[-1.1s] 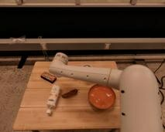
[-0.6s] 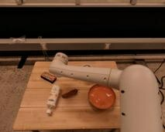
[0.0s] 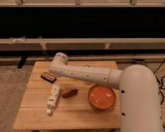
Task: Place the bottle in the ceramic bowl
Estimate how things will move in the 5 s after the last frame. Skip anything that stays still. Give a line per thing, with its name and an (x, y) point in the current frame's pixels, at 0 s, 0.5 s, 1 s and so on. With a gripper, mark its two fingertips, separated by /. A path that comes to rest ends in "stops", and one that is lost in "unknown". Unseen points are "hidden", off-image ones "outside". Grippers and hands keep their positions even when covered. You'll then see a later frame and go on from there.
robot's right gripper: (57, 76)/(64, 74) (57, 76)/(64, 74) (57, 76)/(64, 74) (57, 76)/(64, 74) (57, 77)/(63, 74) (53, 80)/(59, 77) (50, 85)/(57, 81) (48, 89)/(54, 86) (42, 94)/(57, 85) stops

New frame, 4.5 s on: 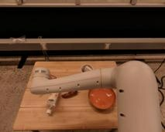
white plastic bottle: (53, 99) (53, 99) (53, 99) (54, 100) (58, 100) (67, 100) (79, 95) (87, 93) (95, 92) (100, 92) (103, 92)
robot's right gripper: (40, 95)/(57, 84) (41, 95)/(57, 85) (44, 96)/(60, 87) (48, 95)/(60, 90) (54, 93)/(57, 91) (64, 91)/(65, 91) (75, 85)/(76, 84) (89, 82)/(90, 82) (92, 83)/(100, 82) (90, 84)/(107, 81) (91, 84)/(109, 81)

